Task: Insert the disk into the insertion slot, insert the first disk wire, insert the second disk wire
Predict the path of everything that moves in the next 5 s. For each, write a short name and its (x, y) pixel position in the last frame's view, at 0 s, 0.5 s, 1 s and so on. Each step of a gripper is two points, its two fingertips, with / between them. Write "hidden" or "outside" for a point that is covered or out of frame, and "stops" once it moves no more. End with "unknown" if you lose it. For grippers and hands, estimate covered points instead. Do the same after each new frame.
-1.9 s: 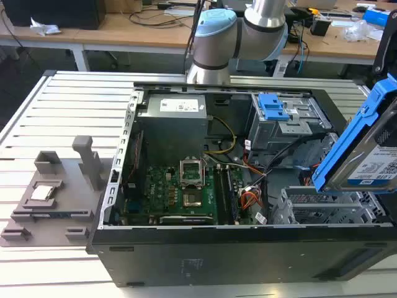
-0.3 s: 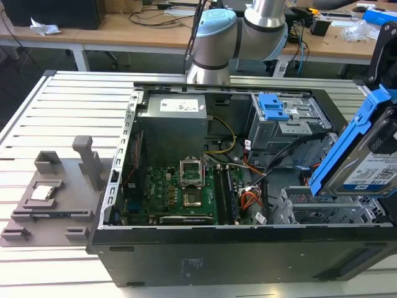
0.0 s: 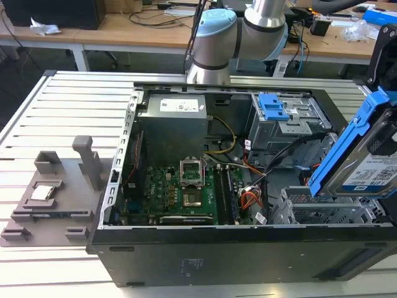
hard disk in blue caddy: (375, 148) (374, 151) (372, 153) (370, 155) (368, 157) (367, 159) (365, 162) (361, 161) (355, 158) (350, 158) (347, 161)
gripper: (366, 131)/(379, 148) (364, 134)/(377, 151) (363, 135)/(375, 153) (361, 138)/(373, 155) (359, 140)/(371, 158) (358, 142)/(370, 159) (356, 144)/(368, 161) (354, 147)/(366, 164) (349, 144)/(359, 160) (336, 141)/(346, 157) (334, 144)/(344, 159)

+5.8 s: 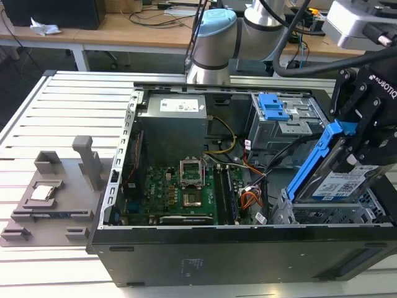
hard disk in blue caddy: (342, 167) (340, 170) (338, 173) (336, 175) (334, 177) (332, 179) (327, 189) (318, 204) (316, 207) stops
gripper: (332, 151)/(341, 167) (330, 155)/(338, 170) (327, 158)/(336, 174) (326, 161)/(334, 176) (324, 164)/(332, 179) (322, 167)/(330, 182) (321, 168)/(329, 183) (320, 165)/(330, 185) (324, 173)/(326, 178) (325, 175)/(325, 175) (326, 175)/(326, 176)

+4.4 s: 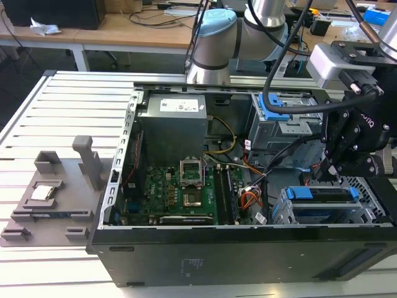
gripper: (325, 175)/(325, 175) (326, 175)/(326, 175) (335, 177)/(335, 177) (340, 173)/(340, 174) (340, 173)/(341, 174) (340, 173)/(341, 174) (338, 168)/(343, 179) (336, 167)/(345, 181) (336, 167)/(347, 181) (335, 163)/(345, 177) (332, 156)/(343, 169)

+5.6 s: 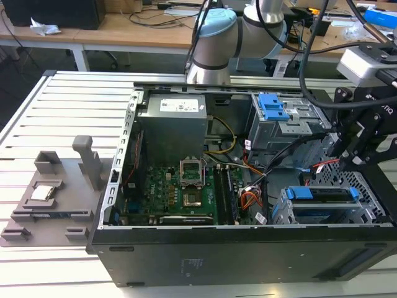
gripper: (337, 153)/(347, 166) (337, 153)/(348, 165) (337, 153)/(348, 165) (337, 154)/(348, 166) (339, 154)/(350, 166) (338, 150)/(349, 161) (340, 150)/(351, 160) (341, 152)/(353, 162) (342, 154)/(354, 164) stops

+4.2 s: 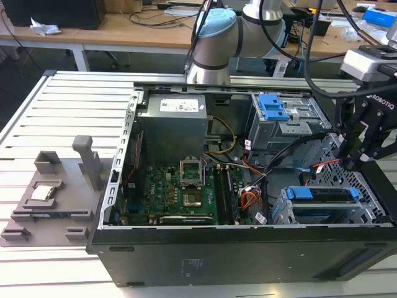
red and black disk power cable: (325, 166) (325, 166) (326, 166) (326, 167) (326, 167) (327, 166) (327, 165) (324, 165) (319, 165) (314, 165) (309, 165)
gripper: (343, 155)/(355, 165) (343, 155)/(355, 166) (343, 156)/(355, 166) (347, 159)/(351, 162) (347, 159)/(351, 162) (347, 160)/(351, 162) (348, 159)/(351, 162) (348, 155)/(351, 158) (335, 156)/(338, 159) (327, 156)/(330, 159) (326, 156)/(330, 159)

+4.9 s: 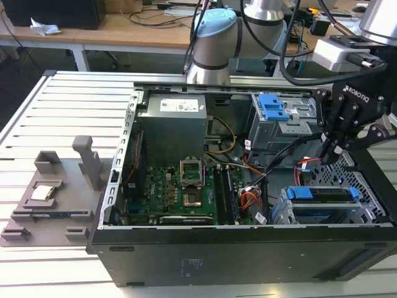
gripper: (327, 156)/(330, 159) (325, 156)/(328, 158) (324, 155)/(326, 158) (323, 155)/(326, 158) (324, 156)/(326, 159) (324, 158)/(326, 161) (324, 158)/(326, 162) (328, 165)/(330, 168) (329, 166)/(331, 170) stops

